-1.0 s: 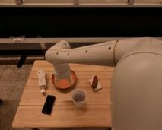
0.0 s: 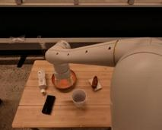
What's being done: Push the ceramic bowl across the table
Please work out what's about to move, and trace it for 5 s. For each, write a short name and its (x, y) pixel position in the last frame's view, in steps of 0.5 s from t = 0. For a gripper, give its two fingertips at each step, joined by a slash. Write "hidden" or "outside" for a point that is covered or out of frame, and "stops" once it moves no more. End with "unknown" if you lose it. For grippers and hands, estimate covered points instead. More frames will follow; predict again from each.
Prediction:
orange ceramic bowl: (64, 79) (64, 79) (64, 79) (64, 79) (64, 79) (64, 79) (64, 79) (66, 79) (69, 79) (74, 79) (75, 79)
robot's right gripper: (57, 87)/(72, 85) (57, 87)/(72, 85) (57, 87)/(72, 85) (57, 86)/(72, 85) (60, 79)/(75, 78) (62, 78)/(75, 77) (62, 81)/(74, 80) (63, 81)/(75, 80) (68, 80)/(80, 79) (75, 78)/(87, 79) (80, 78)/(92, 79)

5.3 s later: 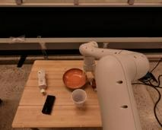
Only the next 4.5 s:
orange ceramic bowl: (75, 79) (75, 79) (75, 79) (75, 79) (77, 79) (81, 78) (86, 77) (90, 76) stops
robot's right gripper: (82, 79)/(95, 79) (84, 79)/(97, 79) (83, 79)/(96, 79) (84, 80)/(96, 79) (87, 80)/(99, 79) (90, 79)/(102, 78) (95, 78)/(107, 78) (99, 77)/(111, 77) (98, 76)/(111, 76) (88, 73)/(101, 71)

